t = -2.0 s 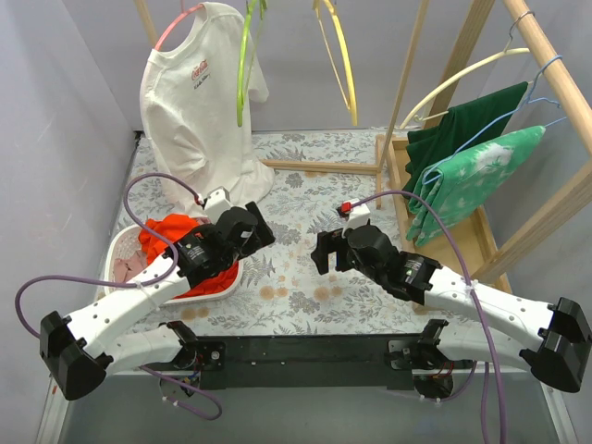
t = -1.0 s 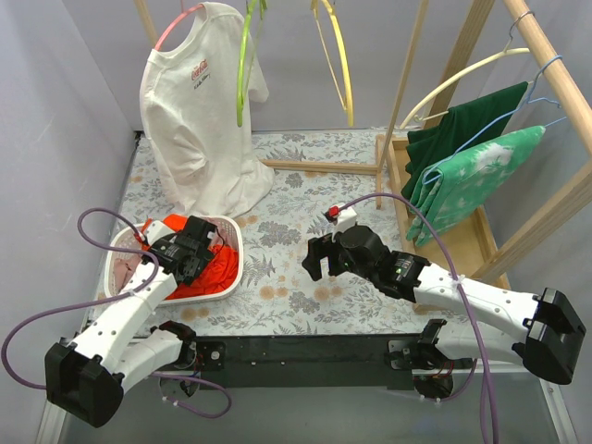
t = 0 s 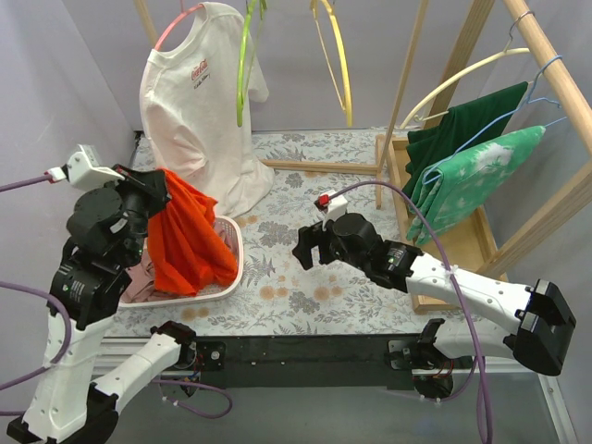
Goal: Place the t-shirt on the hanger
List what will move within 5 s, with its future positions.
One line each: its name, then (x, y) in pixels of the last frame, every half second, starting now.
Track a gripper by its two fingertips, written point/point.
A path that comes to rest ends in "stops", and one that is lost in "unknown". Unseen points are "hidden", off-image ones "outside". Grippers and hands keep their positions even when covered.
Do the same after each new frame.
orange t-shirt: (185, 239) (189, 185) (283, 220) (309, 229) (311, 223) (312, 225) (314, 228) (317, 229) (313, 228) (308, 225) (303, 189)
robot's left gripper: (158, 170)/(160, 169) (175, 103)/(178, 103) (271, 160)/(273, 160) (266, 209)/(286, 205) (254, 219)/(268, 216) (272, 242)/(287, 241) (288, 258)/(303, 259) (296, 259)/(298, 259) (292, 253)/(294, 253) (288, 235)/(290, 235) (253, 180)/(256, 179)
robot's right gripper: (293, 250)/(319, 237) (291, 233)/(317, 218) (314, 220)/(344, 207) (303, 276)/(323, 262) (299, 288)/(312, 278) (325, 253)/(325, 253) (330, 239)/(330, 239) (309, 277)/(316, 272) (297, 276)/(311, 267) (320, 250)/(320, 250) (354, 181)/(354, 181)

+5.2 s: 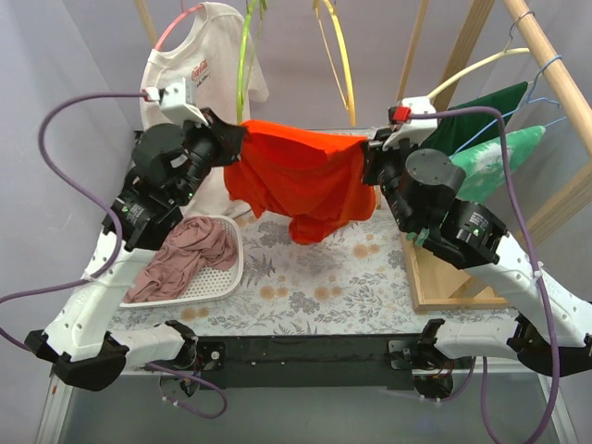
orange t-shirt: (302, 176) (287, 185) (294, 245) (290, 252) stops
yellow hanger: (339, 54) (336, 54) (336, 54) (338, 54) (336, 54) (335, 54) (333, 54) (323, 54) (328, 54) stops
robot's left gripper: (239, 126)/(243, 126) (245, 125)/(248, 124) (265, 237)/(278, 235) (248, 155)/(265, 158) (241, 47)/(268, 46) (241, 67)/(263, 68) (191, 36)/(221, 36) (196, 51)/(220, 55) (217, 63)/(234, 65) (228, 64)/(248, 66) (238, 71)/(253, 73)
robot's right gripper: (365, 140)/(365, 140) (365, 147)/(365, 147) (348, 240)/(363, 237) (334, 240)/(357, 233) (326, 241)/(348, 234) (324, 242)/(346, 234) (322, 244)/(343, 236) (320, 246)/(341, 238) (321, 249)/(341, 241) stops

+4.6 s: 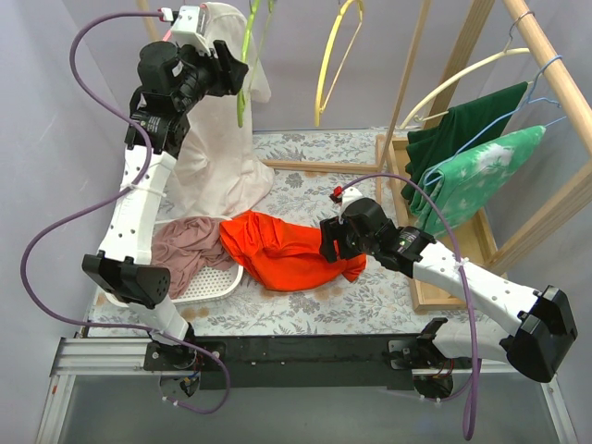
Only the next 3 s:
lime green hanger: (252, 48) (252, 47) (251, 46) (245, 42) (240, 38) (237, 58) (235, 100)
yellow hanger: (337, 54) (332, 54) (326, 54) (323, 54) (325, 54) (332, 54) (327, 54)
robot's left gripper: (229, 64)/(248, 66) (238, 71)/(253, 73) (237, 71)/(243, 72) (231, 58)/(237, 59) (226, 54)/(232, 55) (216, 79)/(223, 81) (206, 170)/(212, 173)

